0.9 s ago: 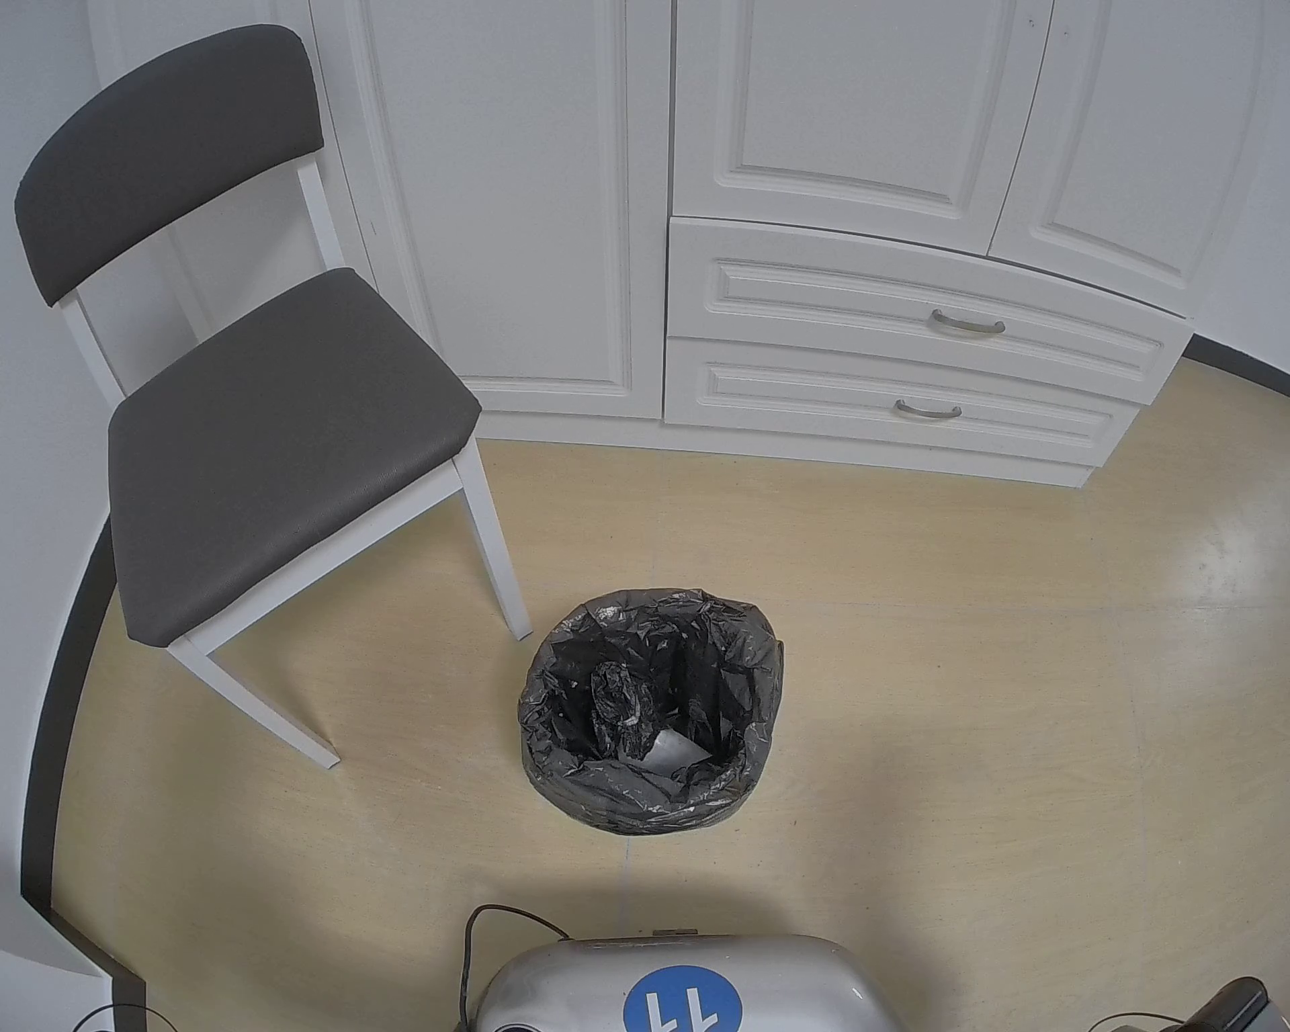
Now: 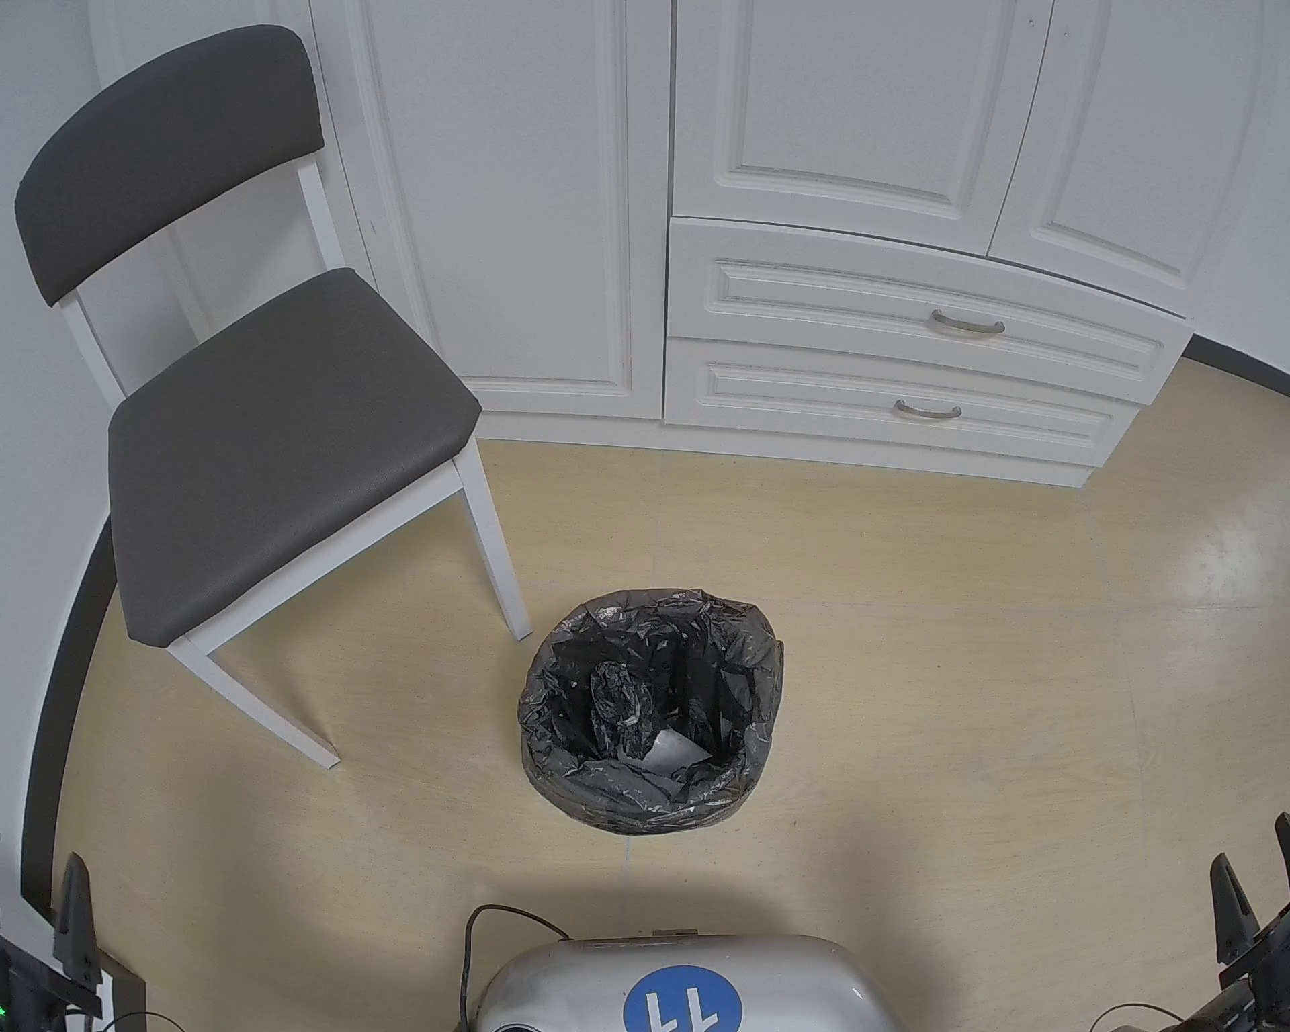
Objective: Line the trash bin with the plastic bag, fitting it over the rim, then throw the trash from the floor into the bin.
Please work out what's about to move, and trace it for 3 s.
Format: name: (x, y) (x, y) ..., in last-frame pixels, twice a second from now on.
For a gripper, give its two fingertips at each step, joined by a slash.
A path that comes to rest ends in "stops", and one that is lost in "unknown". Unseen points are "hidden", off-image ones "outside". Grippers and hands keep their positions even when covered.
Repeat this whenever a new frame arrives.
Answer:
robot's left gripper: outside/(74, 855) (13, 846)/(96, 870) (57, 864)/(149, 912) stops
robot's right gripper: (1220, 859)/(1279, 819) (1200, 883)/(1269, 821) (1208, 874)/(1270, 823) (1255, 827)/outside (1241, 837)/outside (1221, 857)/outside (1192, 889)/(1264, 837)

